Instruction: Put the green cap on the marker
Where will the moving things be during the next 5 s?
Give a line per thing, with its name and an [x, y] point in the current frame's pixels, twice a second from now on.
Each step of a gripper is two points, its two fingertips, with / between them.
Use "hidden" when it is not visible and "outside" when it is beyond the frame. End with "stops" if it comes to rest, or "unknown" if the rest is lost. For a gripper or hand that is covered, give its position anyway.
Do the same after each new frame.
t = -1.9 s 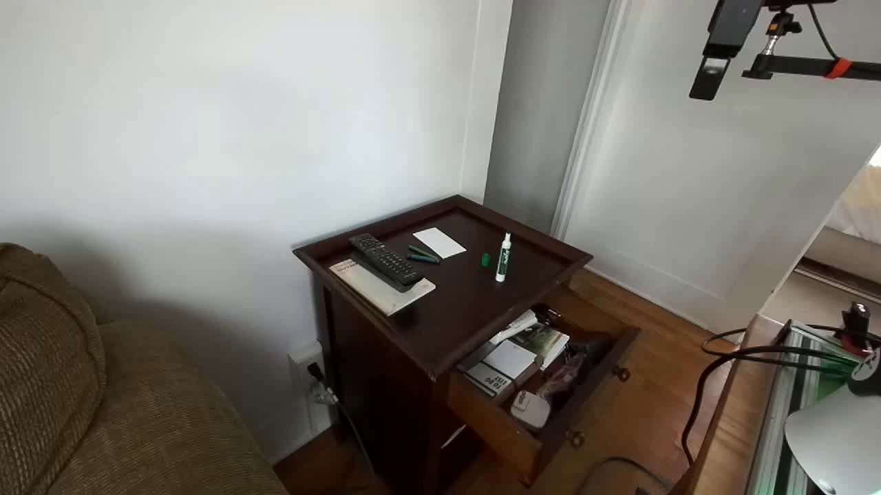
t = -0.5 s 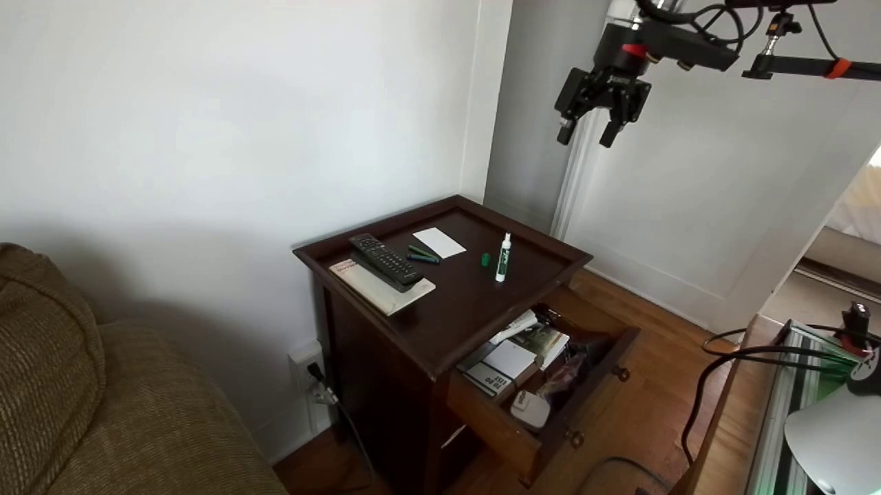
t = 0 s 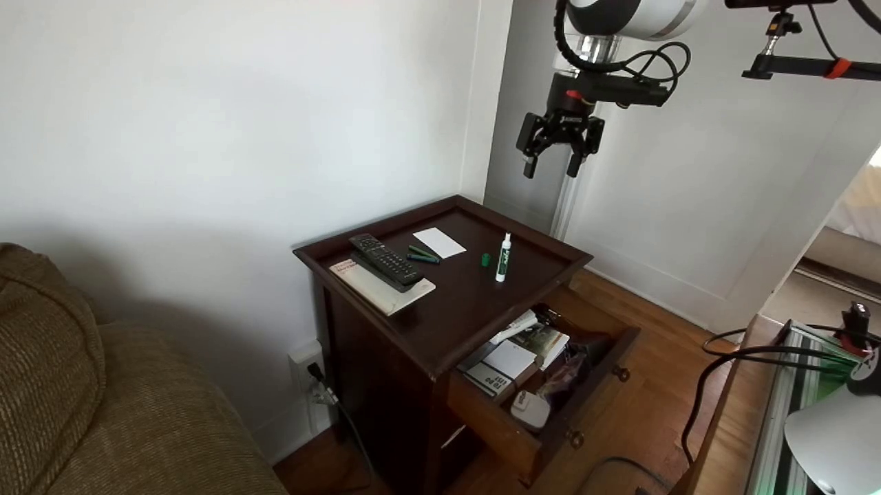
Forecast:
green marker cap: [485, 260] [485, 260] [485, 260] [485, 260] [485, 260] [485, 260] [484, 260] [484, 260] [483, 260] [482, 257] [477, 233]
gripper: [570, 175]/[530, 177] [568, 176]/[529, 177] [552, 200]/[514, 202] [534, 221]/[498, 225] [518, 235]/[483, 237] [499, 249]/[482, 251] [497, 255]/[479, 256] [495, 259]/[480, 260] [491, 258]/[480, 259] [488, 256]/[481, 256] [481, 229]/[473, 229]

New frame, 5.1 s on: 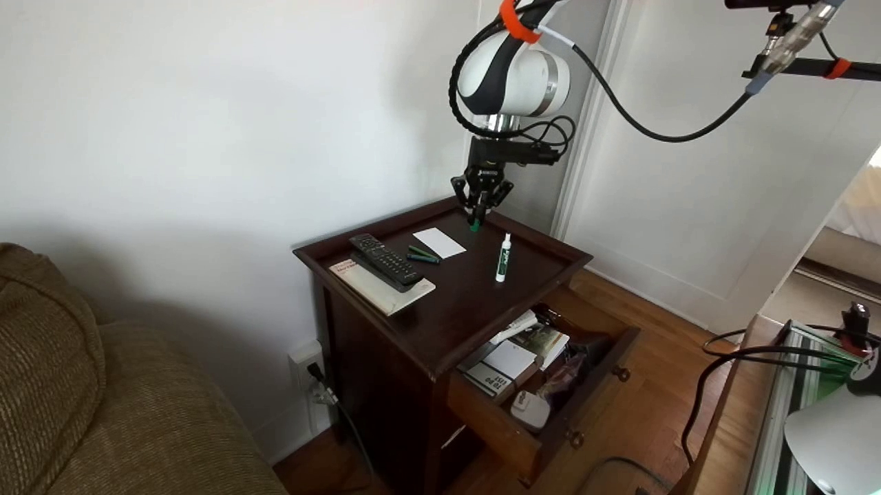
green marker cap: [475, 226] [489, 219] [508, 218] [517, 221] [519, 220] [519, 222] [519, 225] [517, 226] [514, 226] stops
gripper: [480, 223]/[472, 223] [494, 216]/[487, 216] [515, 214]/[507, 214] [522, 218]/[514, 219] [524, 217]/[516, 218] [523, 218]/[515, 218] [523, 222]/[515, 222] [521, 222]/[514, 223] [519, 220]/[511, 221] stops

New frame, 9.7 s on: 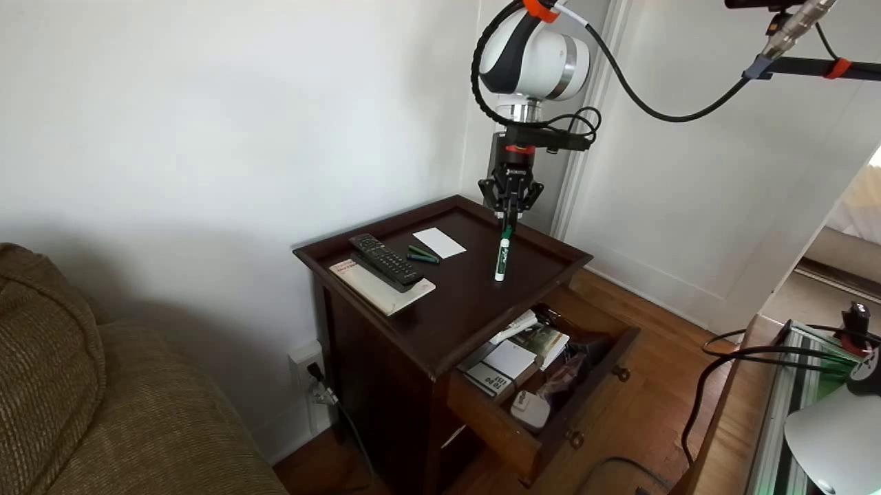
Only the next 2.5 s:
gripper: [513, 230]/[505, 230] [515, 234]/[508, 234] [516, 235]/[506, 235] [528, 228]/[498, 231] [524, 188]/[488, 193] [524, 156]/[485, 161]

